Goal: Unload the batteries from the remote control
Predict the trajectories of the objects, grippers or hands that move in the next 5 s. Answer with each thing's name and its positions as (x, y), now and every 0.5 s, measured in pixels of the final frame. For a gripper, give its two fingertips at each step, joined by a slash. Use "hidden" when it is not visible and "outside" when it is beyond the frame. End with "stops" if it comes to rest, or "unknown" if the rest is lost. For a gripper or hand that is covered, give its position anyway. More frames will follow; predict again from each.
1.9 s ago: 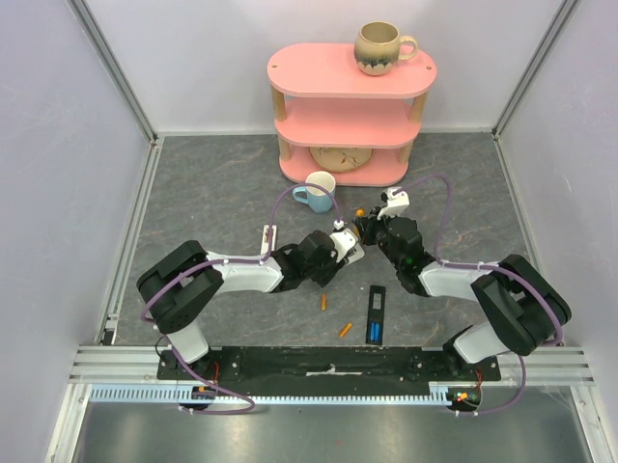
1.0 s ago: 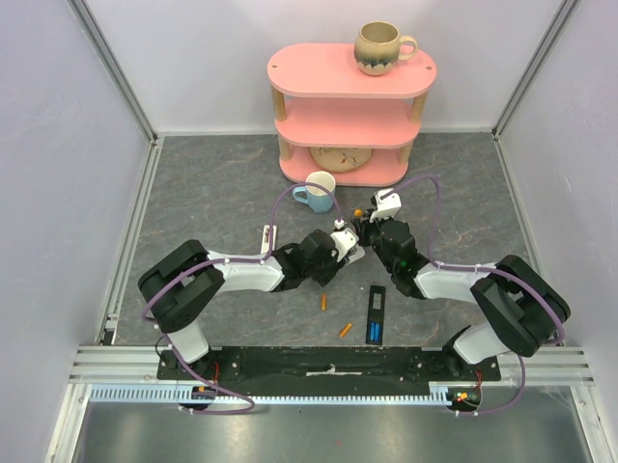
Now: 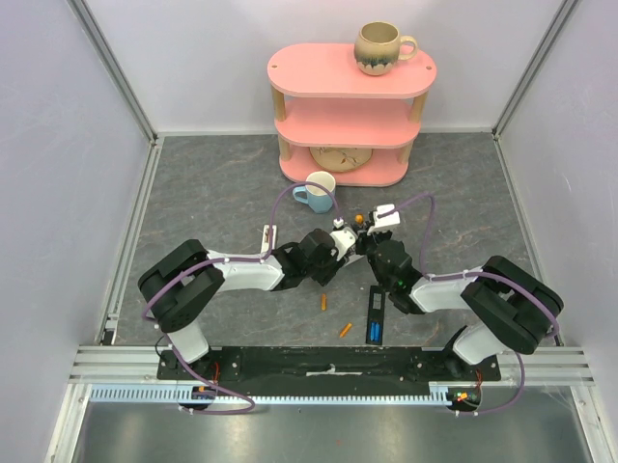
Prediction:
orange-handled screwdriver: (356, 228) (365, 231) (362, 231) (357, 245) (358, 234) (356, 228) (354, 224) (344, 219) (342, 215) (347, 212) (348, 212)
white remote control: (346, 258) (346, 258) (345, 258) (343, 257) (341, 255) (338, 251) (337, 250) stops
small dark battery: hidden hidden hidden (353, 294) (348, 312) stops
robot's left gripper: (322, 259)/(333, 270) (322, 259)/(333, 270) (322, 258)/(333, 269) (323, 257)/(334, 268) (319, 255)/(331, 265) (313, 251)/(330, 265) (325, 261)/(338, 274) (310, 257)/(315, 261) (314, 254)/(321, 257) (327, 263)/(333, 267) (321, 253)/(327, 257)
robot's right gripper: (356, 222)/(356, 222) (366, 224)/(366, 224) (361, 224)/(361, 224) (359, 236)/(359, 236) (361, 223)/(361, 223) (358, 219)/(358, 219) (358, 214)/(358, 214) (349, 208)/(349, 208) (344, 205)/(344, 205) (351, 199)/(351, 199) (352, 201)/(352, 201)

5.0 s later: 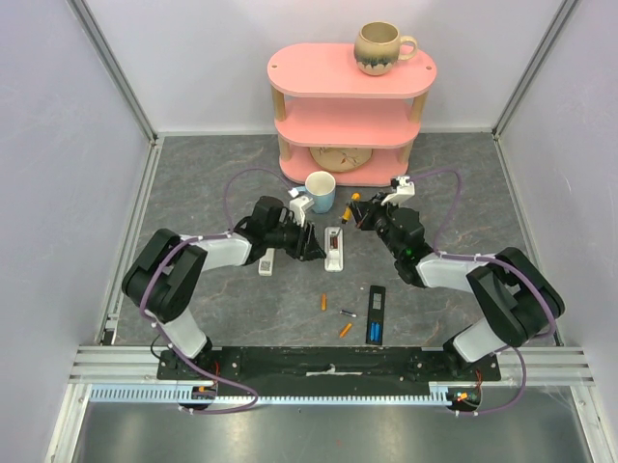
orange-handled screwdriver: (348, 212) (344, 216) (341, 220) (338, 224) (336, 226) stops
small dark battery: (332, 241) (330, 242) (328, 242) (327, 243) (324, 246) (321, 248) stops
robot's left gripper: (319, 251)/(326, 255) (320, 255)/(326, 257) (324, 256)/(329, 257) (323, 255)/(329, 256) (315, 250)/(322, 252) (308, 248)/(317, 250) stops
robot's right gripper: (352, 201)/(352, 201) (351, 212)/(351, 212) (348, 210)/(348, 210) (342, 214)/(342, 214) (342, 214)/(342, 214) (337, 217)/(337, 217) stops

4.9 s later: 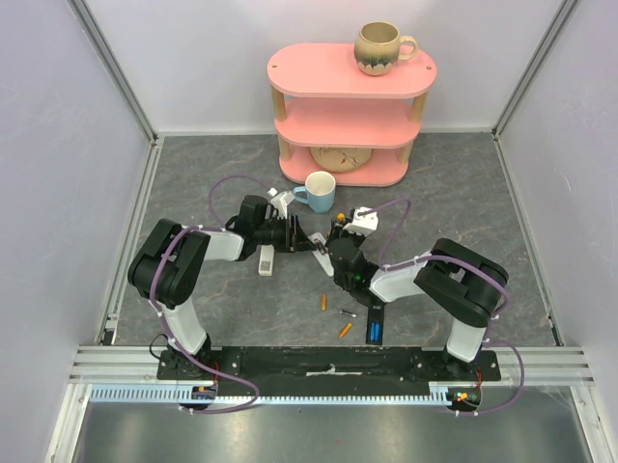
orange-handled screwdriver: (333, 230) (332, 229) (331, 229) (329, 228) (326, 227) (318, 233) (306, 233) (316, 230) (368, 220) (399, 231) (420, 232)
white remote control: (323, 254) (322, 254) (322, 254) (322, 254) (322, 256) (307, 264) stops
small dark battery: (320, 248) (318, 248) (318, 248) (318, 248) (318, 250) (309, 256) (290, 257) hidden hidden hidden (287, 235)
robot's left gripper: (308, 247)/(315, 247) (308, 247)/(310, 247) (307, 248)/(307, 248) (308, 247)/(308, 247) (308, 247)/(308, 247) (309, 247)/(309, 247) (309, 247)/(309, 247) (305, 247)/(306, 247) (298, 239)/(308, 241) (336, 253)/(352, 261) (351, 290)/(370, 303)
robot's right gripper: (339, 219)/(339, 219) (337, 217)/(337, 217) (334, 216)/(334, 216) (332, 217)/(332, 217) (329, 217)/(329, 217) (320, 221)/(320, 221) (308, 219)/(308, 219) (319, 218)/(319, 218) (374, 207)/(374, 207) (407, 218)/(407, 218) (429, 219)/(429, 219)

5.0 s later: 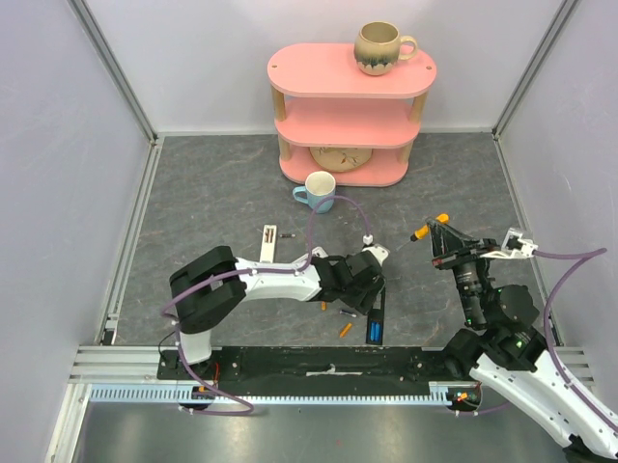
orange-handled screwdriver: (422, 232) (430, 232) (431, 226) (431, 220) (430, 220) (428, 220) (426, 221) (407, 226) (387, 231) (379, 238) (385, 244)
black remote control with blue batteries: (376, 314) (376, 314) (380, 296) (385, 278) (368, 255) (367, 259) (368, 263) (366, 261) (364, 259) stops
robot's left gripper: (352, 291)/(371, 305) (368, 299)/(387, 313) (378, 296)/(390, 306) (386, 267)/(397, 274) (367, 240)/(378, 251) (365, 255)/(374, 271) (349, 263)/(361, 279) (348, 264)/(355, 274) (343, 259)/(353, 272) (338, 254)/(351, 269) (333, 253)/(345, 267)
robot's right gripper: (431, 219)/(431, 219) (438, 219)/(438, 219) (439, 218)/(439, 218) (440, 217)/(440, 217) (440, 217)/(440, 217) (438, 217)/(438, 217) (435, 217)/(435, 217) (409, 221)/(409, 221) (384, 227)/(384, 227) (389, 233)/(389, 233) (391, 240)/(391, 240)

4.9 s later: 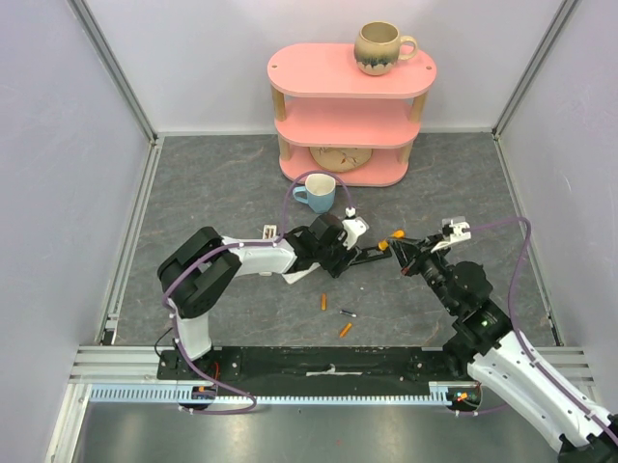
orange-handled screwdriver: (385, 244) (386, 242) (382, 238) (381, 237) (371, 238) (371, 240) (373, 240) (373, 244) (373, 246) (373, 245) (367, 246)
robot's left gripper: (334, 252)/(346, 267) (334, 259)/(344, 273) (330, 260)/(342, 275) (335, 255)/(345, 269) (340, 263)/(347, 274) stops
robot's right gripper: (391, 238)/(391, 238) (393, 238)/(393, 238) (389, 232)/(389, 232) (389, 231)/(389, 231) (379, 233)/(379, 233) (378, 232)/(378, 232) (379, 232)/(379, 232) (379, 238)/(379, 238) (379, 241)/(379, 241) (376, 238)/(376, 238) (371, 239)/(371, 239)

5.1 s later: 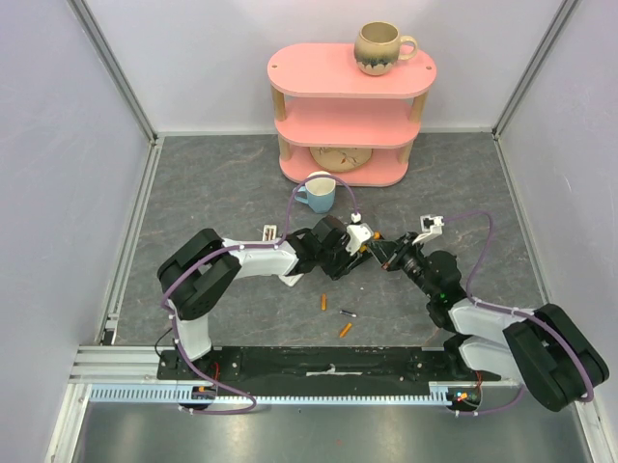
robot's left gripper: (341, 261)/(347, 270) (341, 261)/(347, 270) (341, 261)/(347, 270) (340, 261)/(347, 270) (340, 261)/(347, 270) (340, 261)/(347, 270) (340, 261)/(347, 270) (340, 261)/(347, 269) (336, 260)/(343, 269) (321, 257)/(332, 269) (328, 253)/(336, 259)
robot's right gripper: (368, 242)/(368, 242) (375, 238)/(375, 238) (378, 234)/(378, 234) (380, 231)/(380, 231) (376, 234)/(376, 234) (376, 232)/(376, 232) (380, 234)/(380, 234) (376, 233)/(376, 233) (364, 237)/(364, 237) (366, 233)/(366, 233) (368, 231)/(368, 231)

